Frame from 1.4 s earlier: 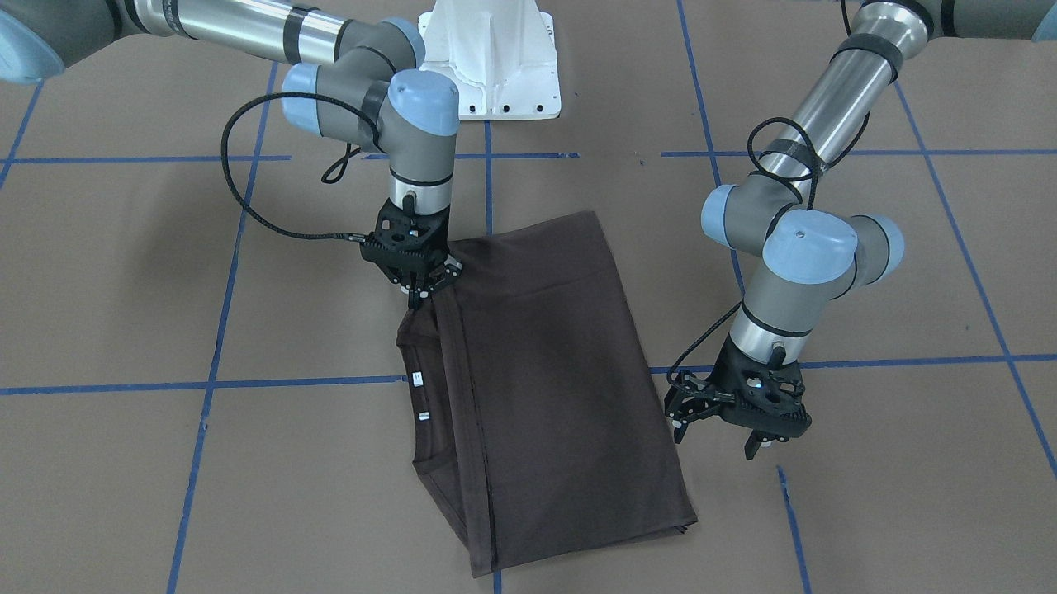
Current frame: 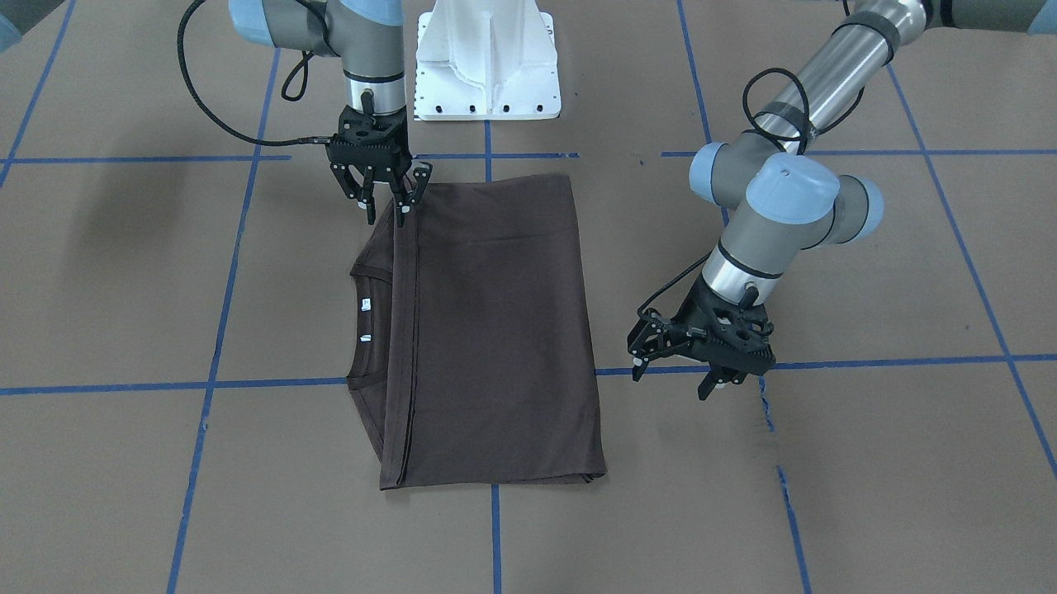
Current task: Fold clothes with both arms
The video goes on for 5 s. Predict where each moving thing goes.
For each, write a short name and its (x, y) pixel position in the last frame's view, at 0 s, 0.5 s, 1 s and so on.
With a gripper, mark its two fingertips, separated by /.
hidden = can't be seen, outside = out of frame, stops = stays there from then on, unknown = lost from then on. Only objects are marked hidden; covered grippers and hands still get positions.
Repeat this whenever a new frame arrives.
robot's left gripper: (697, 397)/(637, 379) (684, 346)/(628, 327) (683, 343)/(627, 324) (684, 343)/(628, 324) (684, 343)/(628, 325) (683, 343)/(626, 324) (682, 342)/(626, 324) (680, 342)/(624, 324) (677, 341)/(621, 323) (640, 304)/(586, 287) (588, 233)/(546, 224)
robot's right gripper: (398, 227)/(375, 225) (432, 192)/(378, 192) (420, 186)/(402, 187) (408, 187)/(395, 188) (412, 183)/(398, 185) (409, 183)/(399, 184) (394, 187)/(393, 187) (359, 189)/(358, 189) (379, 186)/(354, 186) (387, 195)/(333, 201) (369, 205)/(315, 211)

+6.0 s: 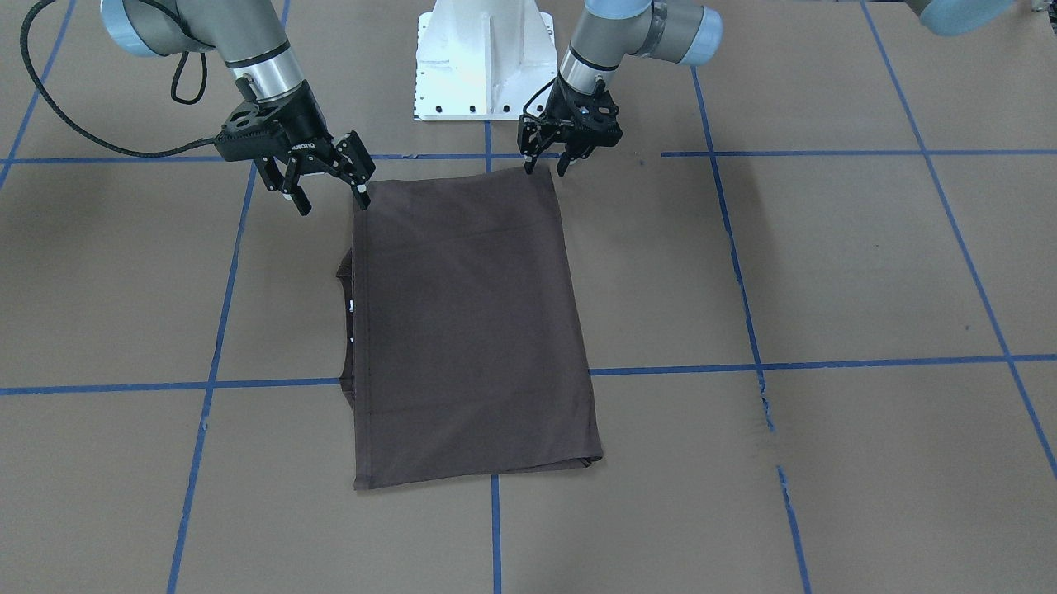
robot's left gripper: (557, 175)/(528, 172) (555, 174)/(528, 173) (549, 173)/(531, 172) (538, 172)/(537, 172) (535, 171)/(534, 171) (534, 173)/(533, 173) stops
robot's right gripper: (365, 209)/(311, 215) (364, 210)/(310, 215) (364, 210)/(310, 215) (364, 210)/(309, 215) (362, 212)/(309, 214) (372, 211)/(330, 203) (390, 197)/(350, 187) (392, 195)/(353, 185) (387, 205)/(351, 194) (397, 204)/(362, 193) (401, 200)/(367, 190)

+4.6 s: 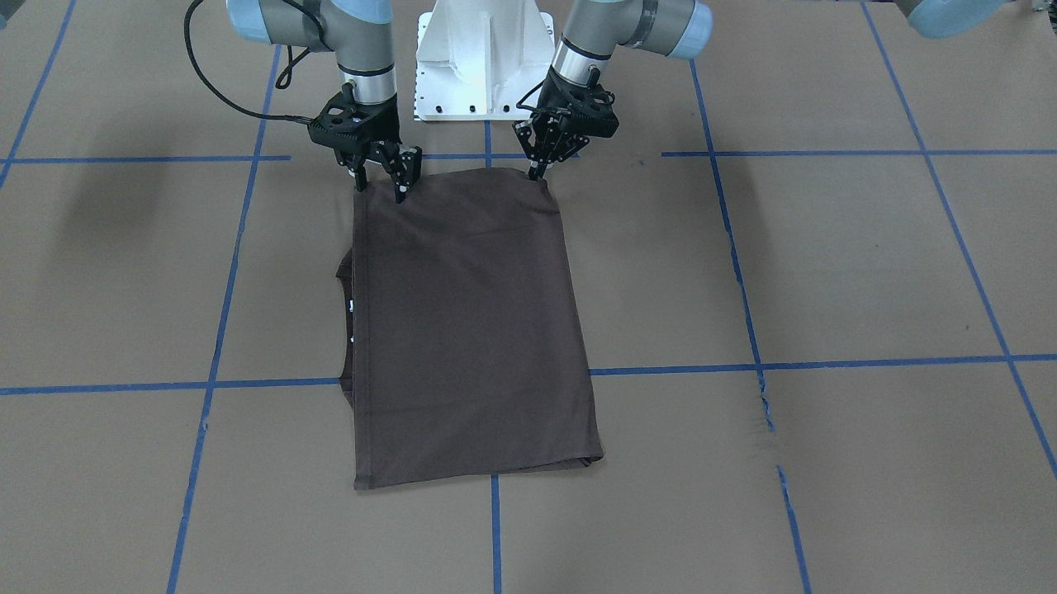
dark brown T-shirt: (467, 328) (467, 328) (467, 328) (467, 328) (470, 318) (473, 298) (478, 270) (482, 242) (482, 255) (481, 268) (477, 274)
robot's left gripper: (534, 180)/(533, 180) (533, 179)/(532, 179) (533, 179)/(532, 179) (533, 179)/(532, 179) (530, 158)/(529, 158) (535, 90)/(534, 90) (557, 46)/(556, 46) (555, 160)/(554, 159) (556, 260)/(555, 260) (564, 296)/(562, 296) (563, 299)/(562, 299)
robot's right gripper: (400, 202)/(364, 192) (401, 201)/(367, 191) (400, 202)/(374, 194) (396, 200)/(393, 199) (411, 191)/(408, 191) (419, 127)/(416, 127) (405, 87)/(403, 87) (399, 153)/(397, 152) (405, 223)/(403, 223) (399, 264)/(397, 263) (401, 284)/(398, 283)

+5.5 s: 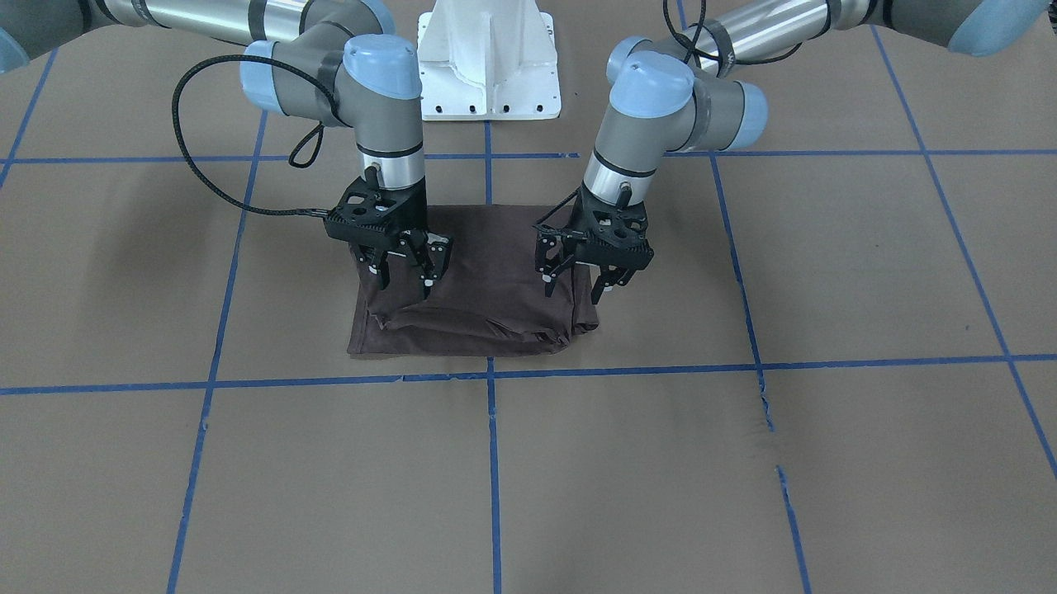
robot's left gripper: (588, 301)/(552, 295) (611, 303)/(552, 290) (613, 303)/(554, 290) (615, 303)/(557, 291) (599, 308)/(542, 301) (577, 323)/(522, 319) (601, 346)/(544, 346) (638, 376)/(578, 376) (692, 347)/(626, 338) (866, 288)/(788, 272) outside/(986, 229)
robot's right gripper: (421, 297)/(390, 289) (461, 283)/(404, 274) (443, 304)/(387, 296) (404, 354)/(342, 344) (389, 376)/(321, 365) (383, 377)/(314, 366) (381, 377)/(312, 366) (374, 377)/(305, 366) (297, 369)/(223, 365) (55, 344)/outside outside

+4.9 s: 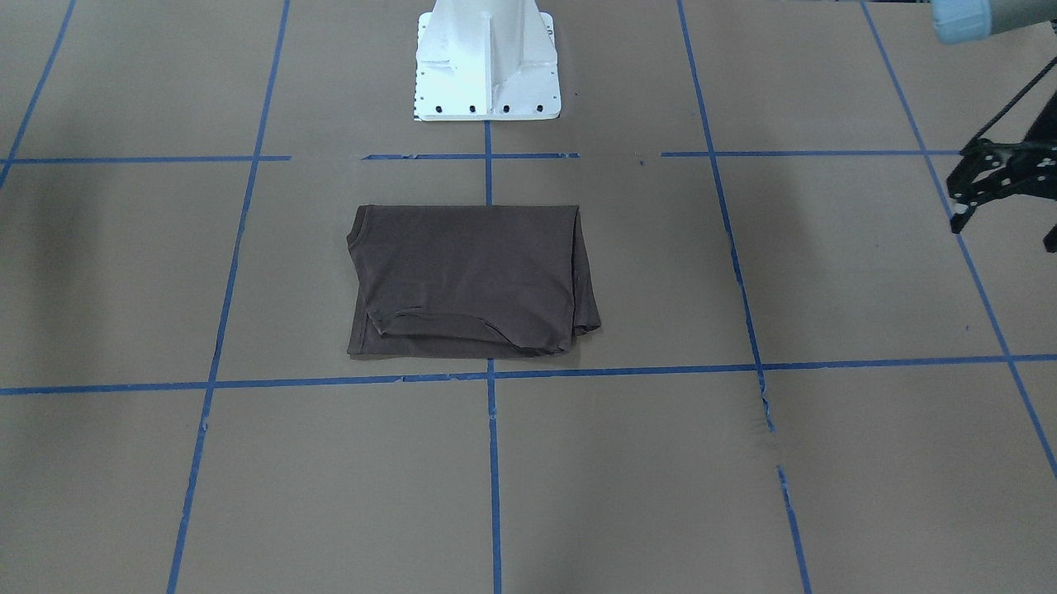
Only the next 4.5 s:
robot's left gripper: (1040, 249)/(954, 232) outside outside outside stops

